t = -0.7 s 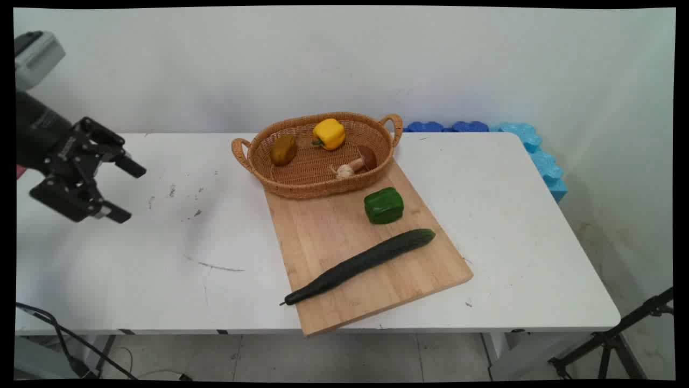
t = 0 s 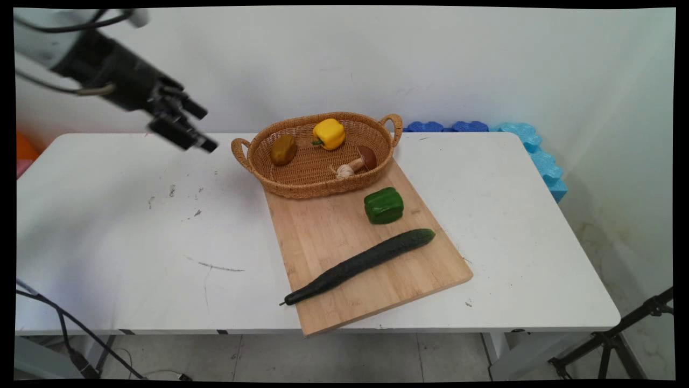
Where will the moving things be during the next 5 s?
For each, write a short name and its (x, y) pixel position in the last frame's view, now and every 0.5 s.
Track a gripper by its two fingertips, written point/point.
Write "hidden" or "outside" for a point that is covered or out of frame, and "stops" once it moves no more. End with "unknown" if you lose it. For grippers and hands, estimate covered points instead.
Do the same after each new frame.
brown potato: (283, 150) (283, 150) (283, 150) (283, 150) (283, 150) (283, 150) (283, 150) (283, 150) (285, 148) (285, 132) (285, 124)
gripper: (213, 150)/(205, 116) (244, 135)/(240, 112) (275, 119)/(275, 108) (285, 127)/(285, 116) (291, 139)/(284, 128) (297, 148)/(279, 137) (298, 151)/(278, 141) (297, 151)/(279, 143) (298, 148)/(282, 141) (297, 136)/(284, 127) (298, 130)/(288, 119)

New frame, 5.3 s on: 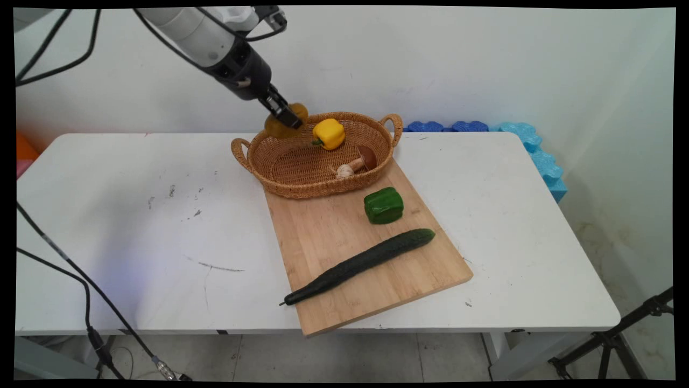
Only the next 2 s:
brown potato: (285, 121) (282, 165) (293, 197) (312, 206) (320, 213)
gripper: (298, 127)/(291, 116) (292, 174)/(285, 161) (304, 206)/(296, 193) (323, 216)/(313, 203) (330, 222)/(320, 209)

